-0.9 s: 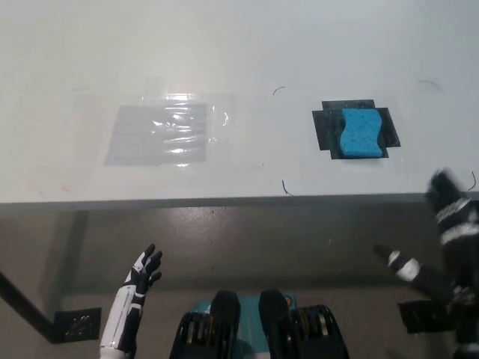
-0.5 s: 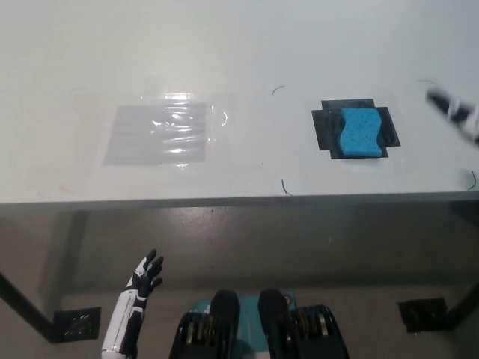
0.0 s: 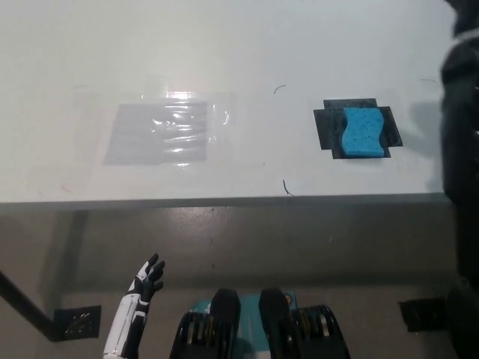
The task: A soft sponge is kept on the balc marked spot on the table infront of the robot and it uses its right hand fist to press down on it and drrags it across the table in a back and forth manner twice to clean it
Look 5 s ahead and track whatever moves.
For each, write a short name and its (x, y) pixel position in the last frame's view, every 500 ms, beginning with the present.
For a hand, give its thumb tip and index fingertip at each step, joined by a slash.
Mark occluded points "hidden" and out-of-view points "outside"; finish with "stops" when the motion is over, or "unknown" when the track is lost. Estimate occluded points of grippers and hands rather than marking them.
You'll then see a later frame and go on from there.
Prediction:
blue sponge: (362, 133) (362, 133) (365, 134) (355, 136) (281, 151) (231, 162) (321, 148) hidden hidden (350, 138) (336, 139)
right robot hand: (423, 0)/(457, 0) (323, 43)/(369, 22) (334, 93)/(357, 80) (325, 116)/(350, 103) (242, 136)/(278, 117) (185, 154)/(221, 131) (283, 139)/(316, 118) outside outside (325, 117)/(358, 106) (303, 118)/(340, 108)

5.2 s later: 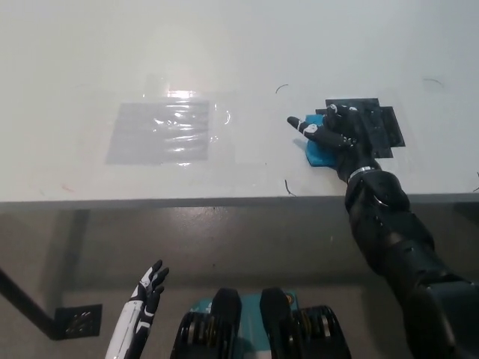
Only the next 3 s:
blue sponge: (326, 141) (363, 137) stops
left robot hand: (164, 277)/(160, 260) (171, 273)/(160, 261) (174, 280)/(161, 266) (173, 279)/(161, 267) (165, 274)/(160, 263) (163, 270)/(159, 254) (164, 267)/(160, 251)
right robot hand: (288, 119)/(329, 110) (339, 118)/(369, 103) (351, 89)/(403, 44) (387, 140)/(441, 75) (386, 261)/(441, 196) (366, 319)/(407, 254) (361, 315)/(398, 250)

